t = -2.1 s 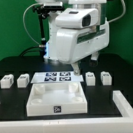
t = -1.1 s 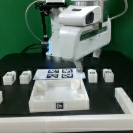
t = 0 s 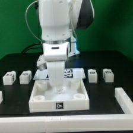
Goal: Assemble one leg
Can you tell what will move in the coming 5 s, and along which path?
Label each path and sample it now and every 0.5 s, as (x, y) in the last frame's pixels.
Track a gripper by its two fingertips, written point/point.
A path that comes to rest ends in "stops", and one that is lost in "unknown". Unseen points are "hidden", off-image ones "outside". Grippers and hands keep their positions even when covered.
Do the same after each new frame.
white square tabletop: (59, 96) (59, 97) (56, 99) (56, 99) (69, 101) (82, 103) (93, 105) stops
gripper: (59, 91)/(60, 82) (58, 91)/(59, 85) (58, 88)/(58, 88) (60, 88)/(60, 88) (84, 92)/(84, 91) (89, 94)/(89, 94) (90, 97)/(88, 91) (90, 99)/(88, 89) (88, 90)/(89, 82) (96, 75)/(106, 69) (102, 71)/(119, 67)

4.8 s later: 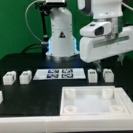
white table leg with tags: (108, 75) (108, 75) (108, 75) (108, 75) (108, 75) (108, 75) (109, 75) (109, 75) (108, 64) (106, 58) (107, 61)
gripper: (102, 71)/(118, 67) (104, 69)/(123, 66) (103, 71)/(121, 69) (102, 69)/(120, 69) (103, 71)/(121, 71) (102, 75)/(119, 75) (107, 75)/(115, 75) (107, 75)/(115, 75) (104, 64)/(112, 63) (103, 52)/(112, 51) (100, 51)/(111, 50)

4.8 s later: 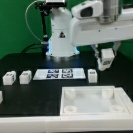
white table leg with tags: (106, 59) (110, 63) (113, 67) (116, 75) (118, 87) (119, 90) (118, 94) stops
gripper: (102, 57)/(112, 56) (111, 43)/(123, 41) (109, 51)/(121, 49) (107, 75)/(120, 74) (111, 82)/(123, 80) (112, 85)/(123, 83) (110, 89)/(122, 88) (105, 90)/(128, 87) (103, 90)/(129, 86) (103, 90)/(129, 86) (102, 89)/(129, 84)

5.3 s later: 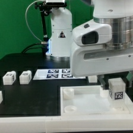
gripper: (107, 89)/(125, 86) (111, 87)/(123, 89) (112, 85)/(118, 90) (112, 85)/(122, 91) (105, 86)/(131, 89) (107, 90)/outside (113, 88)/(125, 89) (117, 88)/(124, 92) (117, 86)/(127, 94) (107, 89)/outside (106, 92)/outside

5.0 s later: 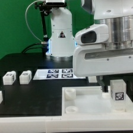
gripper: (106, 92)/outside (111, 90)/(123, 92) (115, 88)/(119, 93) (112, 88)/(127, 94) (106, 90)/(132, 93) (110, 91)/outside (116, 89)/(127, 92) (123, 89)/(125, 95) (122, 88)/outside (110, 93)/outside (107, 95)/outside

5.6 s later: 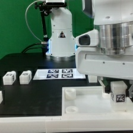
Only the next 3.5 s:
gripper: (111, 93)/(127, 96) (119, 91)/(124, 98) (122, 91)/(121, 98) (117, 89)/(129, 99) (108, 91)/outside (114, 92)/(129, 94) (118, 91)/(126, 95) (123, 92)/(122, 97)

